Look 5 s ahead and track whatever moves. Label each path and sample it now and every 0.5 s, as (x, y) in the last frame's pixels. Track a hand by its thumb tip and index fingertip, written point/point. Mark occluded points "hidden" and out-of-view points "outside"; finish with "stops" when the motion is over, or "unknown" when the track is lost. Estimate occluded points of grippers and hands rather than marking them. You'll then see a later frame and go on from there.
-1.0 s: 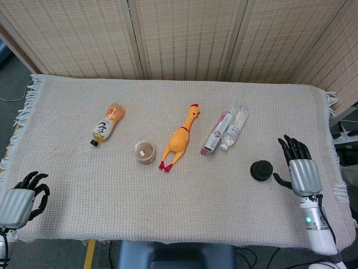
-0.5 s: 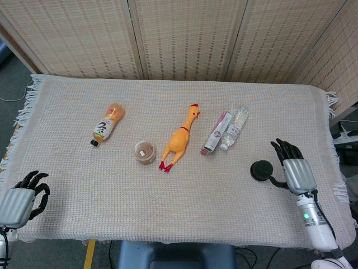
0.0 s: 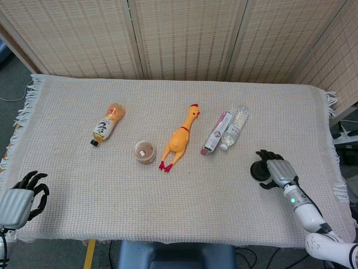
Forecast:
black dice cup lid: (262, 170) (262, 170) (262, 170) (263, 169) (264, 164) (257, 156) (275, 159) (268, 161) (255, 159) (263, 166) (264, 171)
black dice cup base: (261, 171) (261, 171) (261, 171) (262, 170) (263, 166) (255, 157) (274, 161) (266, 162) (253, 161) (262, 167) (263, 172)
right robot hand: (260, 184)/(257, 152) (259, 182)/(256, 151) (256, 182)/(254, 152) (258, 180)/(256, 156) (259, 175)/(258, 153) (250, 167)/(251, 143) (270, 171)/(271, 148) (261, 172)/(262, 149) (248, 170)/(247, 147) (259, 177)/(256, 155) (260, 182)/(258, 161)

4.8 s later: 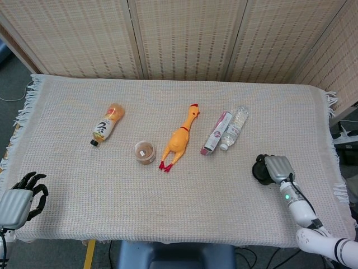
black dice cup lid: (263, 170) (265, 172) (267, 171) (270, 173) stops
right robot hand: (260, 181)/(257, 160) (261, 183)/(258, 163) (263, 183)/(260, 161) (267, 184)/(263, 164) (269, 183)/(263, 159) (270, 182)/(266, 150) (278, 180)/(275, 146) (276, 181)/(274, 154) (275, 181)/(274, 161) stops

